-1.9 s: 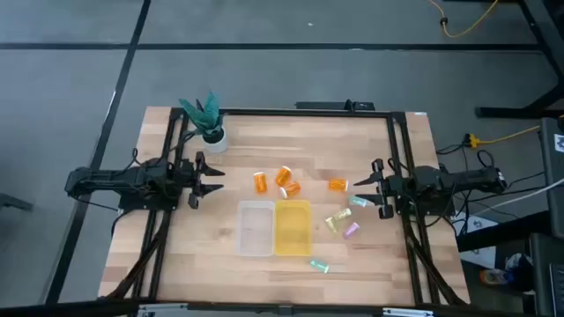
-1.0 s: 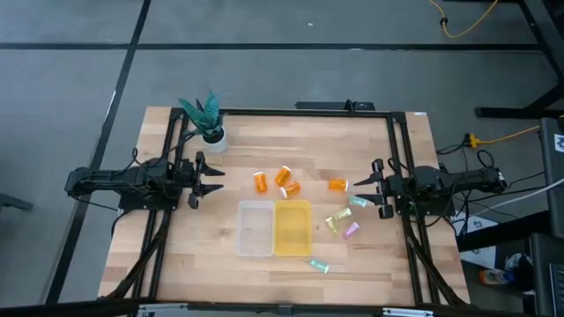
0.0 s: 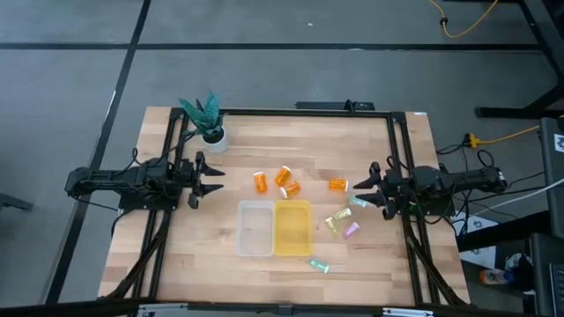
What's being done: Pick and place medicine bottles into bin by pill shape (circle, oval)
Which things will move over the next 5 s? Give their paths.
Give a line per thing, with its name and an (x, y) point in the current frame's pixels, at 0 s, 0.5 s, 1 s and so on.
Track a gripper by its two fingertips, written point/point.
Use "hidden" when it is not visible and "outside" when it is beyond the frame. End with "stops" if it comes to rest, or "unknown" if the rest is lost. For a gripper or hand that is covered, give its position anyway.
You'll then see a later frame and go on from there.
robot's right gripper: (356, 197)/(354, 188) (349, 195)/(347, 187) (351, 186)/(353, 178) (347, 174)/(350, 166) (345, 170)/(350, 161) (345, 170)/(352, 157) (353, 185)/(361, 174) (356, 199)/(364, 188) (356, 206)/(364, 196) stops

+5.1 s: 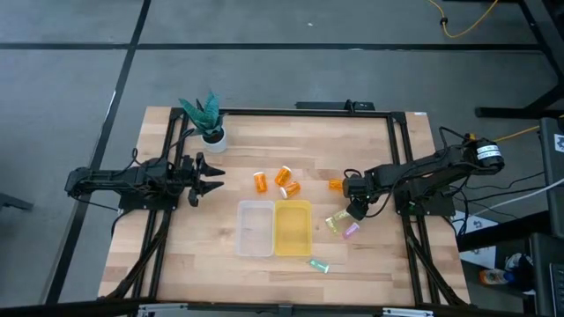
light blue medicine bottle: hidden hidden (300, 188) (283, 204) (264, 221) (257, 234) (254, 239) stops
robot's right gripper: (358, 206)/(365, 198) (358, 202)/(361, 199) (318, 194)/(320, 189) (277, 212)/(276, 206) (264, 226)/(261, 218) (266, 221)/(263, 209) (327, 199)/(329, 190) (348, 206)/(351, 197) (346, 220)/(347, 211) stops

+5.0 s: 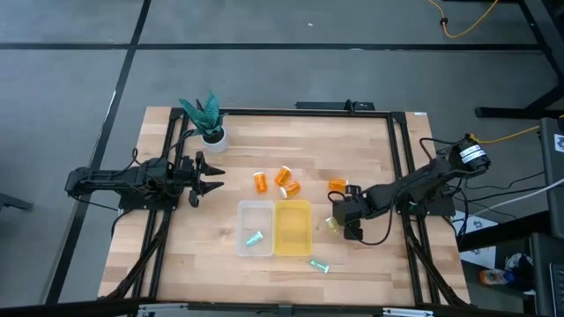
yellow medicine bottle: hidden hidden hidden hidden (293, 208) (281, 219) (275, 224) (266, 230) (253, 224) stops
robot's right gripper: (343, 220)/(343, 211) (341, 217)/(343, 211) (336, 208)/(339, 204) (308, 197)/(310, 192) (285, 215)/(285, 209) (275, 223)/(274, 218) (266, 226)/(265, 221) (262, 228)/(260, 218) (275, 218)/(274, 207) (320, 210)/(324, 200) (329, 222)/(334, 213)

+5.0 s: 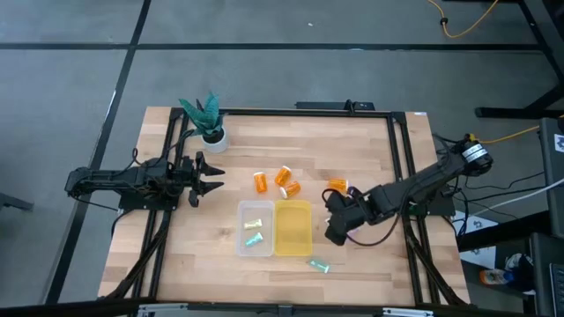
yellow medicine bottle: (332, 225) (332, 225) (332, 225) hidden (299, 199) (282, 206) (266, 212) (258, 213) (251, 215) stops
robot's right gripper: (329, 222)/(334, 213) (329, 227)/(335, 220) (332, 228)/(338, 220) (333, 221)/(336, 217) (320, 190)/(322, 186) (273, 218)/(272, 212) (265, 211)/(265, 201) (283, 197)/(285, 187) (339, 192)/(344, 184) (352, 218)/(353, 208) (353, 233)/(353, 224)

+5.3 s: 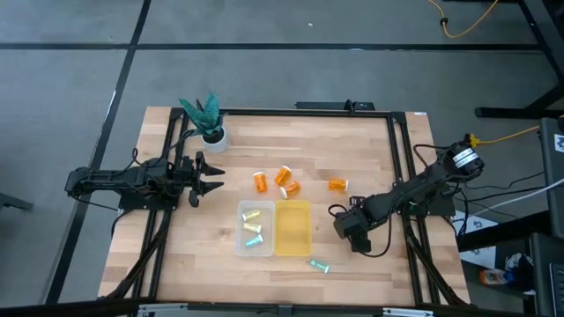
robot's right gripper: (354, 234)/(353, 225) (346, 223)/(347, 218) (302, 207)/(303, 202) (268, 216)/(268, 211) (256, 225)/(256, 220) (256, 226)/(255, 219) (256, 226)/(255, 218) (256, 225)/(255, 217) (256, 227)/(255, 215) (267, 212)/(267, 197) (316, 236)/(318, 221)

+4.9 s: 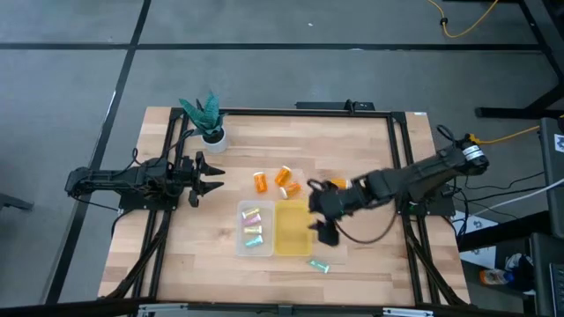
green medicine bottle: (319, 265) (319, 265) (319, 265) (319, 265) (318, 268) (325, 291) (330, 295) (330, 295) hidden hidden hidden
robot's right gripper: (309, 228)/(310, 213) (325, 265)/(327, 250) (322, 270)/(325, 255) (323, 266)/(326, 252) (323, 271)/(326, 257) (339, 257)/(343, 243) (338, 284)/(343, 269) (331, 285)/(341, 275) (330, 289)/(342, 283) (324, 293)/(336, 286) (333, 284)/(337, 281)

